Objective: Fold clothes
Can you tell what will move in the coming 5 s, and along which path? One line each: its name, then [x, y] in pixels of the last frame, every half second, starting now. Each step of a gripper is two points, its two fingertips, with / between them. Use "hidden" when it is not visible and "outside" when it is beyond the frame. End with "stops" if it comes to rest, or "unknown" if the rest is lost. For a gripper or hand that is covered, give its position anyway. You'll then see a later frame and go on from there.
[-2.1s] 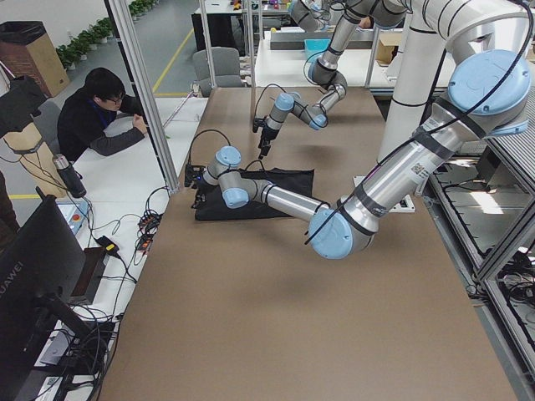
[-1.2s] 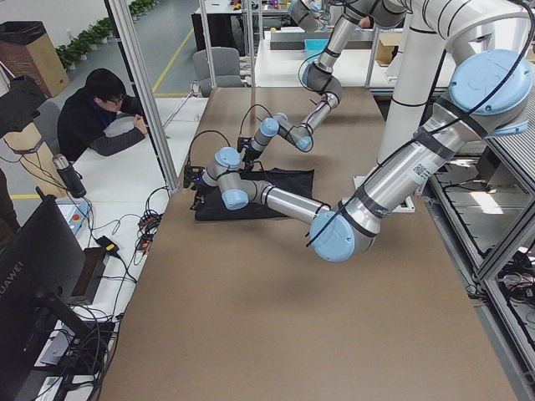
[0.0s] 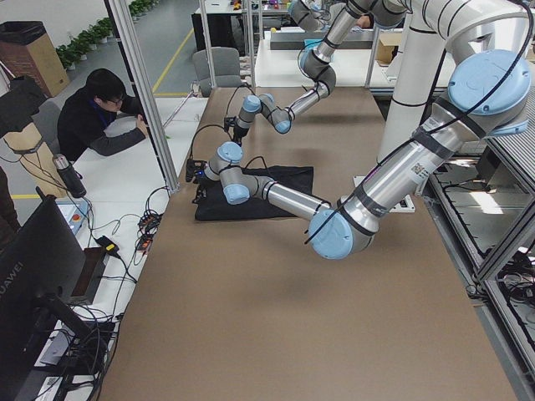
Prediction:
right gripper: [233, 152]/[237, 152] [226, 156]/[230, 156] [221, 162]/[224, 161] [220, 167]/[223, 166] [220, 167]/[223, 166] [224, 167]/[227, 166] [230, 167]/[233, 166] [236, 166]/[238, 165] stops

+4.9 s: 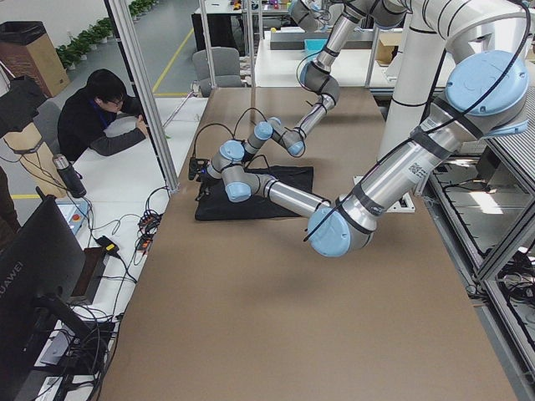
right gripper: [234, 169]/[237, 168] [233, 165]/[236, 164] [237, 160]/[240, 159] [245, 156]/[248, 156] [262, 163]/[265, 163] [267, 163]/[270, 163] [269, 161]/[271, 161] [279, 165]/[281, 165] [289, 169]/[291, 169] stops

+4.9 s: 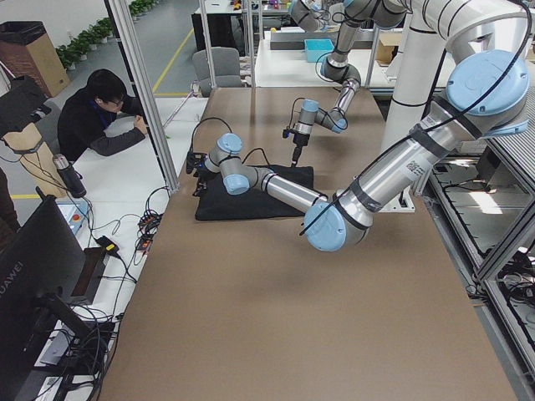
left gripper: [194, 196]/[197, 193] [194, 197]/[198, 193] [195, 197]/[198, 194] [196, 197]/[199, 194] [197, 196]/[200, 194] [224, 197]/[226, 193] [265, 204]/[266, 200] [311, 218]/[310, 213] [321, 223]/[319, 218] [324, 223]/[322, 219] [323, 216]/[321, 213]
right gripper: [292, 168]/[294, 168] [294, 171]/[296, 171] [296, 174]/[298, 174] [295, 177]/[298, 177] [294, 179]/[297, 179] [295, 175]/[299, 175] [297, 172]/[300, 172] stops

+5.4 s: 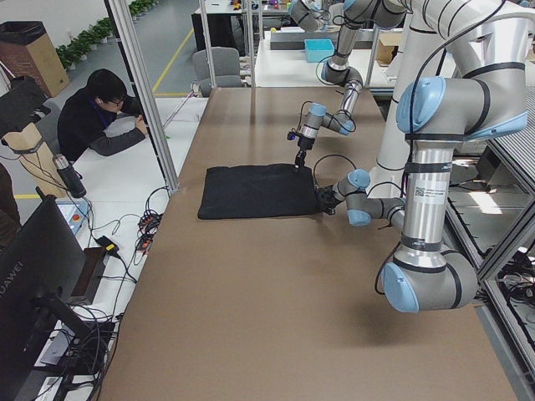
black garment: [260, 191] [260, 191] [261, 191] [261, 191] [262, 189] [264, 188] [275, 183] [287, 178] [279, 179] [271, 180] [270, 180]
left gripper: [322, 213]/[320, 211] [322, 212]/[320, 210] [322, 211]/[321, 209] [322, 208]/[321, 207] [321, 202]/[320, 200] [320, 196]/[319, 194] [329, 186]/[328, 184] [331, 178]/[330, 176] [300, 185]/[300, 182] [269, 191]/[269, 188] [259, 189]/[261, 187]
right gripper: [296, 170]/[298, 170] [296, 170]/[298, 170] [296, 170]/[298, 170] [297, 169]/[299, 169] [299, 167]/[301, 167] [301, 165]/[303, 165] [313, 158]/[316, 158] [321, 151]/[324, 151] [298, 152]/[300, 152] [275, 152]/[277, 152] [270, 148]/[273, 148]

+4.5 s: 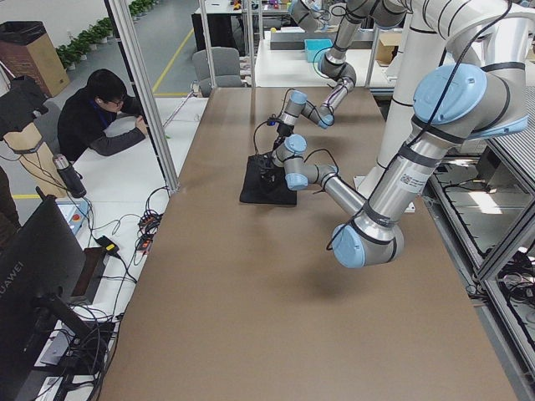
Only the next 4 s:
left gripper: [267, 191]/[267, 189] [259, 189]/[260, 187] [250, 188]/[252, 185] [237, 195]/[240, 192] [235, 196]/[238, 193] [234, 198]/[237, 194] [233, 199]/[236, 195] [220, 217]/[226, 215] [206, 236]/[215, 236]
right gripper: [273, 152]/[276, 152] [270, 148]/[273, 148] [269, 145]/[272, 145] [284, 155]/[288, 155] [272, 157]/[276, 157] [257, 158]/[261, 158] [242, 159]/[245, 159] [238, 144]/[242, 143] [237, 127]/[241, 125]

